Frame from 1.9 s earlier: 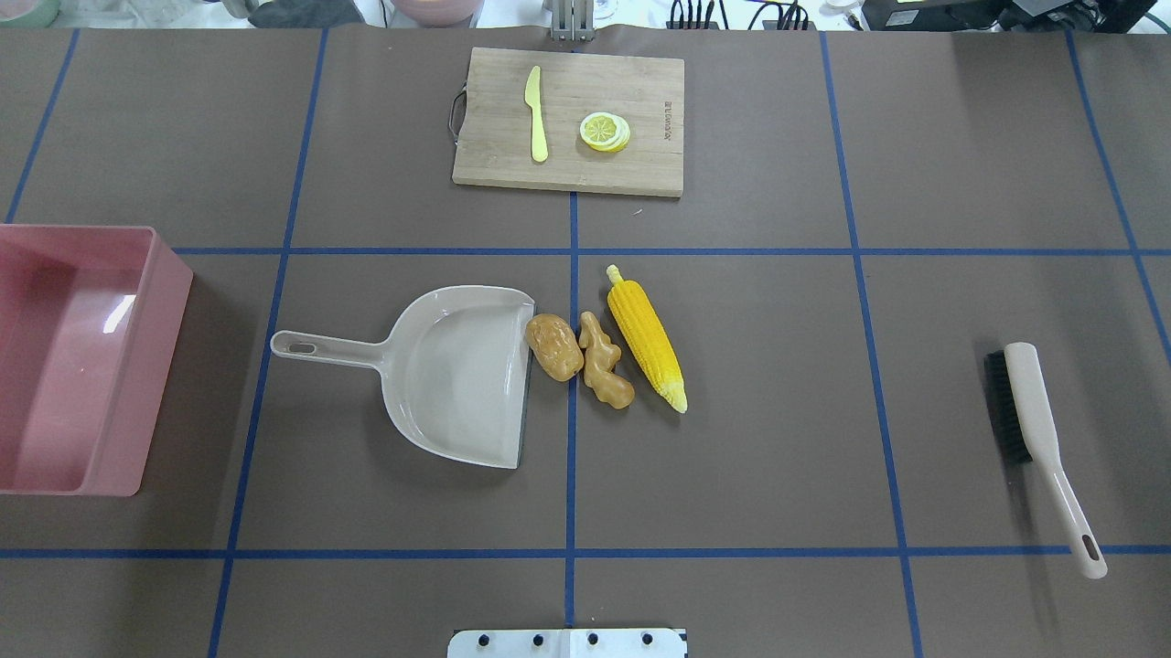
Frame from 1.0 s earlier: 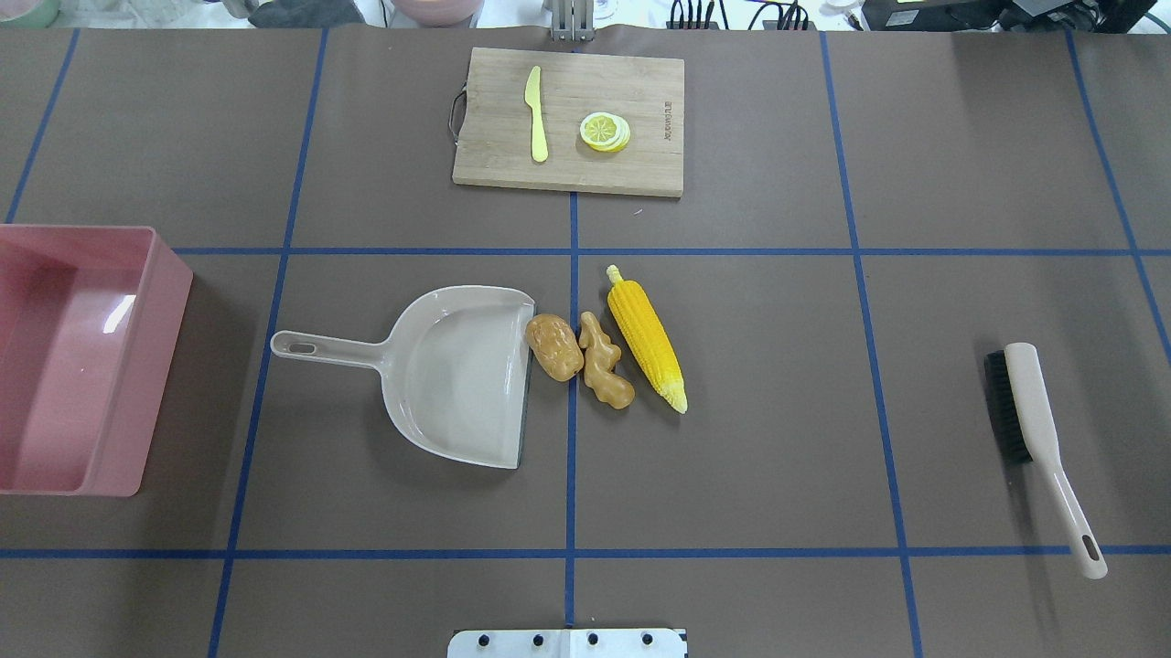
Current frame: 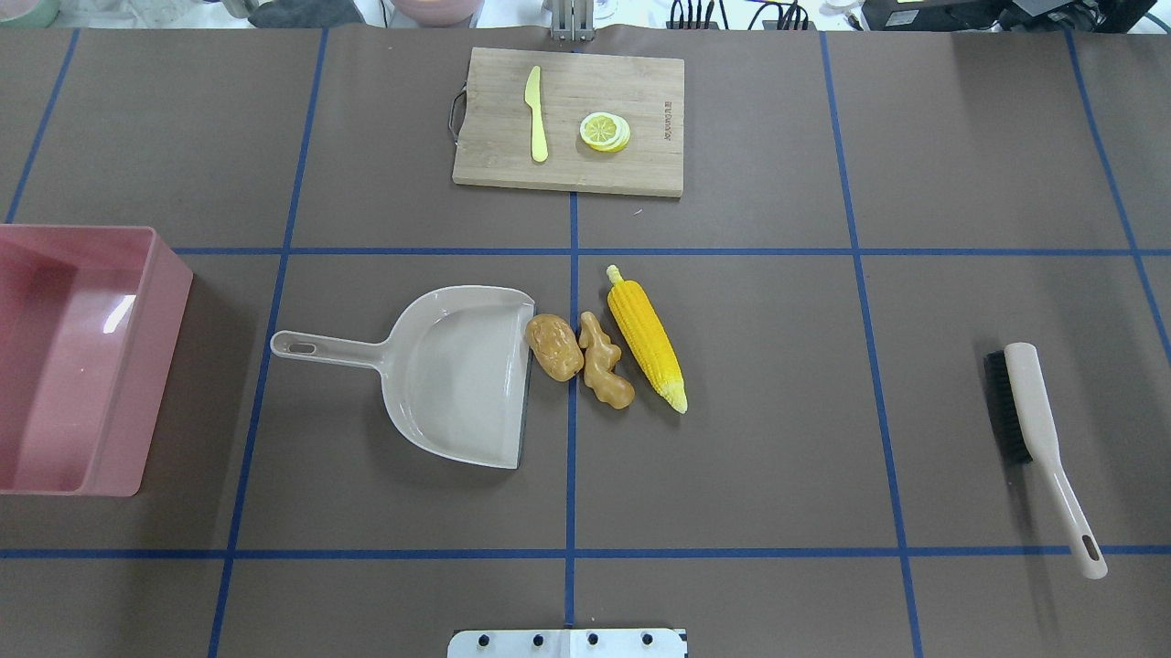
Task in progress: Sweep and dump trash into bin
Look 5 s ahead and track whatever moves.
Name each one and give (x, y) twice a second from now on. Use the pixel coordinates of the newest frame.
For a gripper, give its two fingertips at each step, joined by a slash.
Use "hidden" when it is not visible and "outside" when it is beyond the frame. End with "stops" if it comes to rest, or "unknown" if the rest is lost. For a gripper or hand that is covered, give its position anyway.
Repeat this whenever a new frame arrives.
right gripper: outside outside outside outside outside outside (1099, 377)/(1099, 364) (1076, 441)/(1076, 428) (1050, 479)/(1058, 459) (1030, 502)/(1068, 491) (1036, 511)/(1076, 502)

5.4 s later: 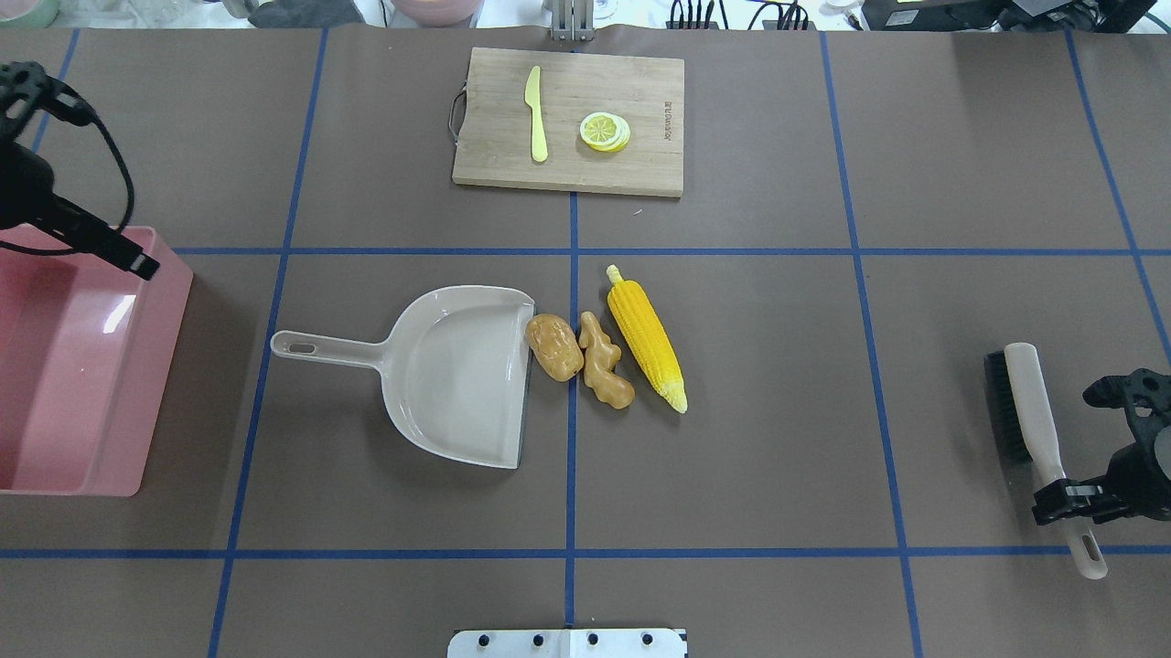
beige brush with black bristles: (1039, 440) (1047, 422) (1053, 402) (988, 353) (904, 306) (819, 334) (763, 355) (718, 369) (688, 380) (669, 390) (639, 386)
ginger root: (604, 364) (604, 364) (604, 364) (604, 364) (604, 364) (604, 364) (604, 364) (604, 364) (604, 364) (597, 367) (571, 373)
yellow corn cob: (646, 340) (646, 340) (646, 340) (646, 340) (646, 340) (646, 340) (646, 340) (646, 340) (642, 338) (627, 340) (599, 341)
left gripper: (154, 271)/(91, 117) (222, 316)/(194, 198) (285, 361)/(290, 276) (284, 381)/(291, 300) (297, 398)/(305, 321) (274, 389)/(283, 312) (271, 378)/(279, 304) (278, 368)/(285, 298) (311, 369)/(319, 309) (333, 366)/(337, 334) (336, 366)/(340, 339)
right gripper: (1043, 515)/(1081, 508) (1054, 495)/(1086, 487) (1064, 472)/(1090, 465) (998, 422)/(1024, 415) (910, 372)/(936, 366) (826, 397)/(852, 392) (768, 413)/(793, 408) (720, 423)/(745, 417) (686, 432)/(711, 426) (666, 441)/(690, 438) (633, 437)/(656, 435)

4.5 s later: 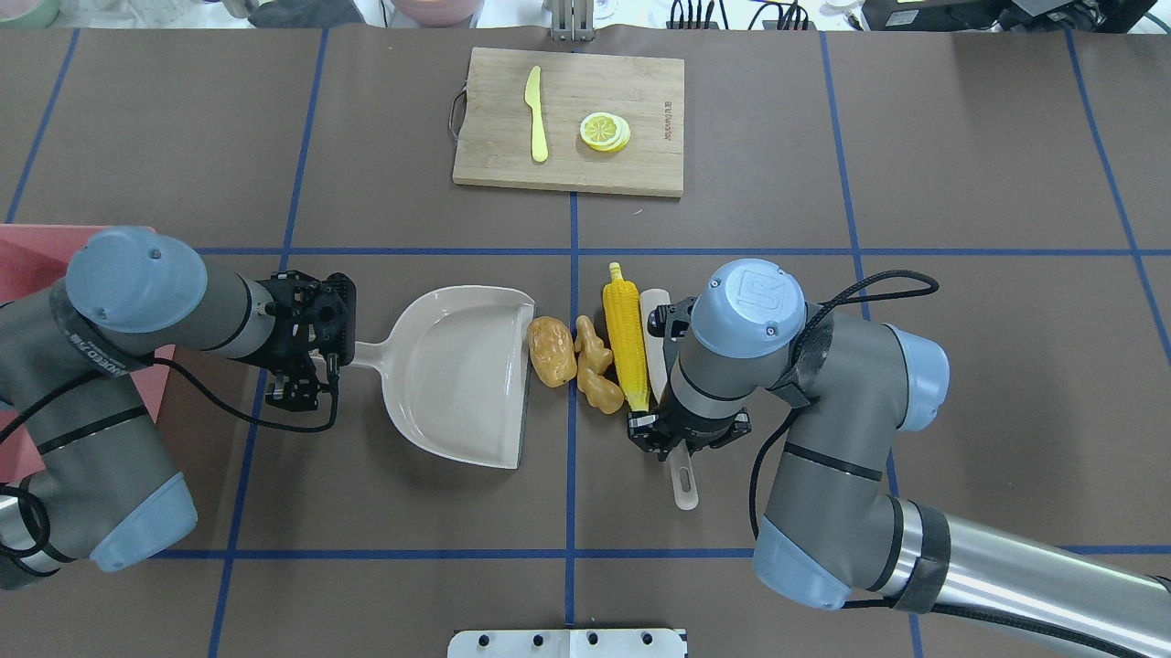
beige brush with black bristles: (668, 391) (636, 386) (604, 390) (574, 398) (546, 405) (519, 410) (499, 413) (500, 412) (519, 406) (554, 393) (602, 374)
brown potato: (551, 351) (531, 356) (502, 358) (471, 356) (443, 352) (421, 349) (413, 347) stops
ginger root: (597, 367) (569, 374) (539, 380) (506, 385) (471, 391) (442, 396) (431, 398) stops
yellow corn cob: (626, 340) (597, 341) (567, 344) (539, 347) (512, 349) (487, 351) (469, 353) stops
right gripper: (664, 442)/(688, 439) (630, 437)/(653, 435) (595, 441)/(619, 440) (563, 450)/(587, 450) (534, 459)/(558, 459) (506, 466)/(530, 466) (485, 472)/(509, 472) (486, 469)/(510, 469) (506, 461)/(530, 461) (542, 448)/(566, 448) (593, 430)/(617, 430)

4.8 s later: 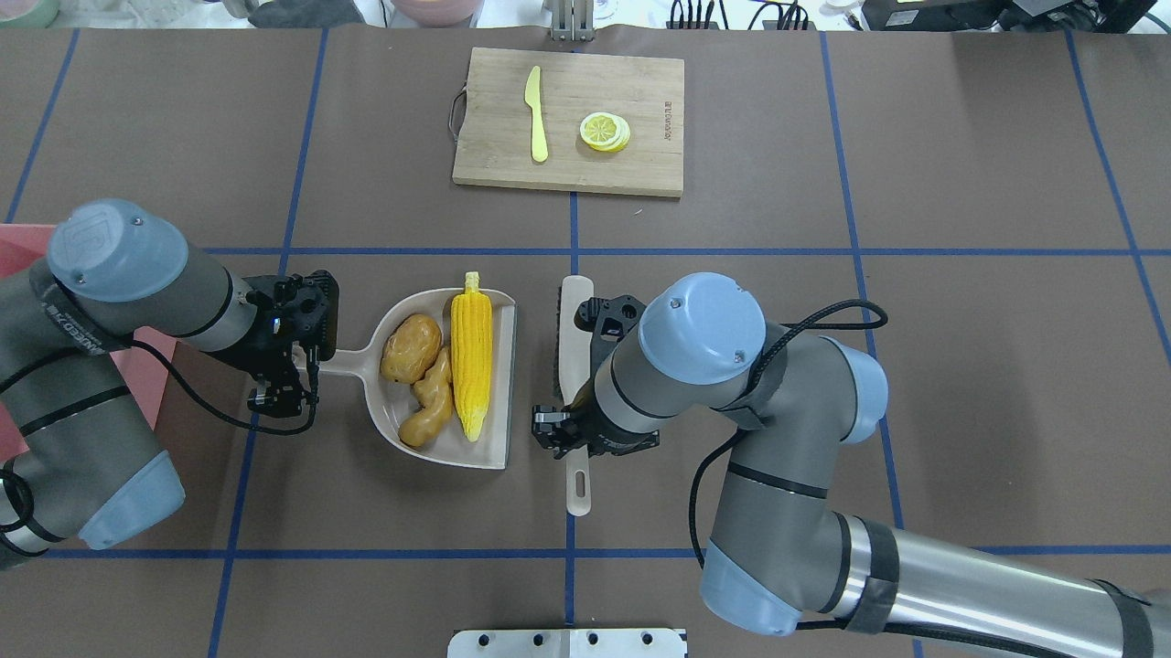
beige dustpan: (426, 375) (424, 365) (421, 355) (417, 347) (413, 340) (414, 340) (419, 342) (425, 340) (436, 338) (446, 334) (451, 320)
beige brush with black bristles: (576, 386) (646, 354) (726, 338) (824, 352) (915, 369) (969, 401) (992, 412) (993, 416) (990, 422) (980, 428) (979, 428)
brown potato: (410, 347) (408, 341) (404, 333) (399, 324) (395, 316) (394, 318) (400, 320) (409, 317) (421, 314) (429, 312) (432, 300)
ginger root: (428, 398) (433, 385) (434, 374) (431, 365) (428, 358) (428, 358) (433, 360) (441, 358) (454, 355) (463, 352) (470, 338)
yellow corn cob: (472, 356) (473, 352) (473, 346) (471, 337) (468, 329) (469, 331) (475, 331) (484, 331) (494, 329) (504, 324) (510, 307)
left gripper: (320, 373)/(322, 349) (317, 370)/(319, 346) (313, 365)/(314, 340) (307, 357)/(308, 331) (302, 351)/(302, 324) (304, 353)/(304, 325) (309, 354)/(309, 327) (319, 351)/(317, 324) (331, 349)/(329, 320) (341, 348)/(339, 318) (344, 341)/(342, 308)
right gripper: (565, 440)/(589, 440) (641, 413)/(665, 411) (726, 400)/(752, 395) (832, 415)/(857, 408) (931, 432)/(956, 423) (987, 465)/(1013, 456) (1009, 475)/(1034, 465) (1010, 478)/(1036, 469) (1006, 484)/(1032, 475) (999, 490)/(1024, 481) (997, 490)/(1023, 481)

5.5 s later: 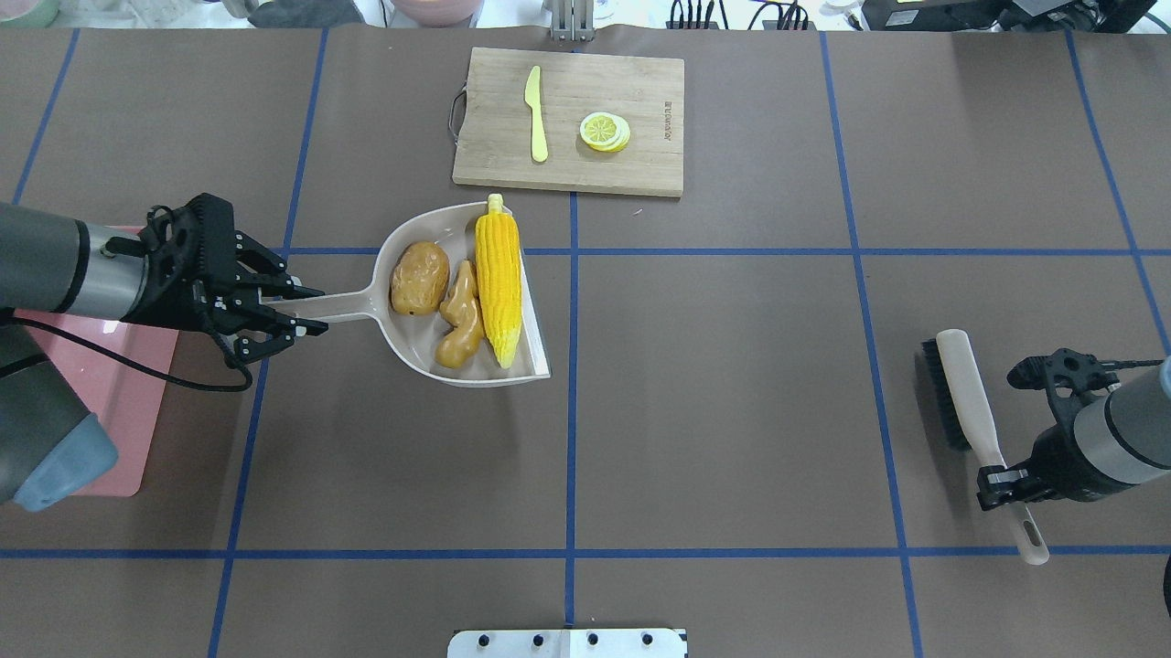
beige dustpan: (443, 296) (337, 260) (87, 261) (2, 334) (0, 390) (0, 399) hidden hidden hidden hidden (30, 350)
brown potato: (419, 278) (309, 246) (55, 252) hidden hidden hidden (0, 355) (30, 371) (62, 387) stops
ginger root: (461, 318) (358, 286) (112, 292) hidden hidden hidden (26, 430) (50, 435) (77, 441) stops
yellow corn cob: (500, 280) (393, 241) (140, 245) (22, 325) (0, 385) hidden (113, 347) stops
left gripper: (328, 327)/(324, 294) (256, 305)/(251, 269) outside outside outside outside outside outside outside outside outside
right gripper: (997, 492)/(1023, 483) (991, 499)/(1022, 489) (968, 503)/(1020, 490) (970, 465)/(1003, 447) (1008, 410)/(1021, 390) (1100, 336)/(1105, 321) outside outside outside outside outside

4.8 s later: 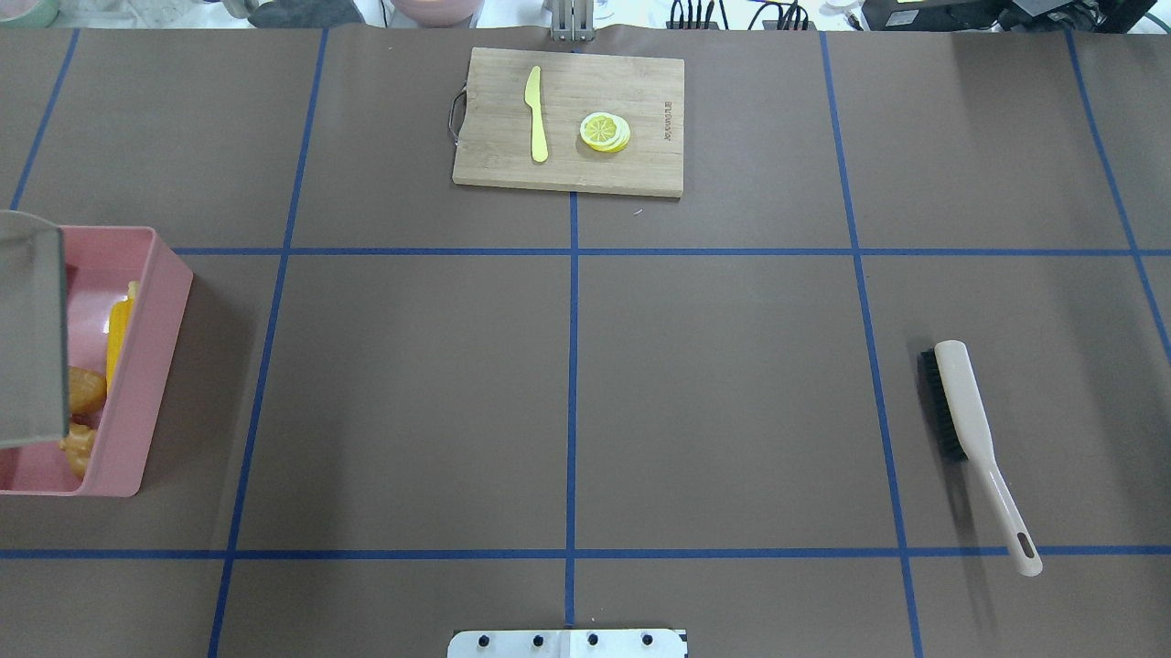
beige dustpan: (0, 320) (83, 403) (191, 393) (288, 373) (372, 352) (436, 343) (452, 358) (454, 370) (460, 377) (466, 383) (470, 390)
left gripper: outside outside (108, 322)/(134, 289) (157, 317)/(180, 284) (252, 307)/(270, 275) (324, 306)/(338, 275) (341, 332)/(353, 299) (345, 350)/(355, 318) (351, 359)/(361, 327) (358, 367)/(367, 336) (360, 372)/(369, 339)

